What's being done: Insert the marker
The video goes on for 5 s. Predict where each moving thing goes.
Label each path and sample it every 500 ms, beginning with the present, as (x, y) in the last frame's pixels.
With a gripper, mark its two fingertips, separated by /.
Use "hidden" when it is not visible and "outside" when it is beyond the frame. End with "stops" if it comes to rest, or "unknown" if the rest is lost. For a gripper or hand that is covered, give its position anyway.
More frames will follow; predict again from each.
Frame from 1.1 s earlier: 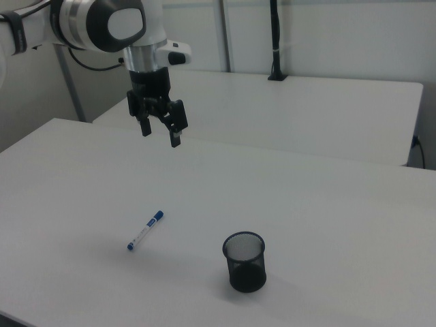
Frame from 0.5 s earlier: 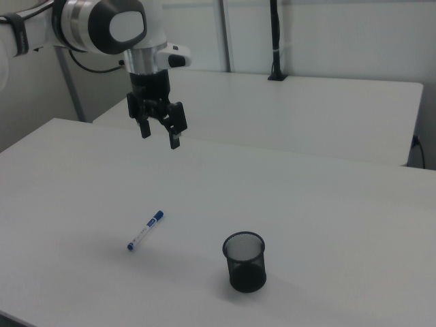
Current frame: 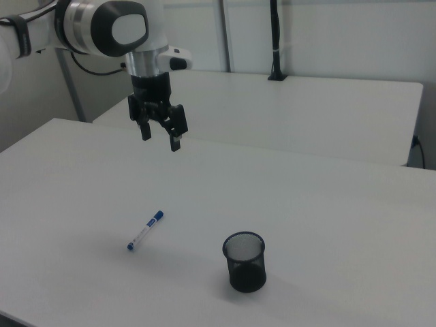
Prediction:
blue and white marker: (146, 230) (146, 230) (146, 230) (146, 230) (146, 230) (149, 226) (155, 217) (161, 209) (188, 184) (214, 193) (239, 211)
gripper: (176, 150)/(150, 140) (178, 160)/(151, 150) (170, 168)/(143, 160) (163, 188)/(141, 183) (158, 213)/(140, 210) (156, 221)/(145, 220) (155, 220)/(150, 220) (167, 204)/(162, 203) (202, 165)/(196, 164) (238, 174)/(232, 172) (264, 188)/(258, 186)

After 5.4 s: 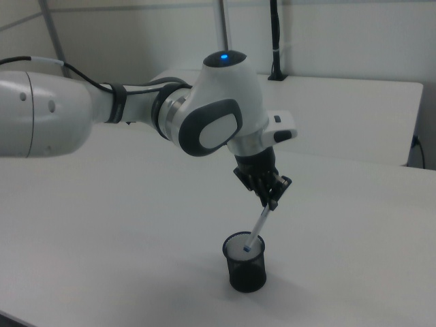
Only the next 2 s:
blue and white marker: (259, 225) (254, 237) (250, 249) (248, 253) (248, 253)
gripper: (275, 207)/(268, 205) (268, 219)/(262, 217) (271, 227)/(248, 217) (239, 187)/(207, 177) (176, 151)/(148, 144)

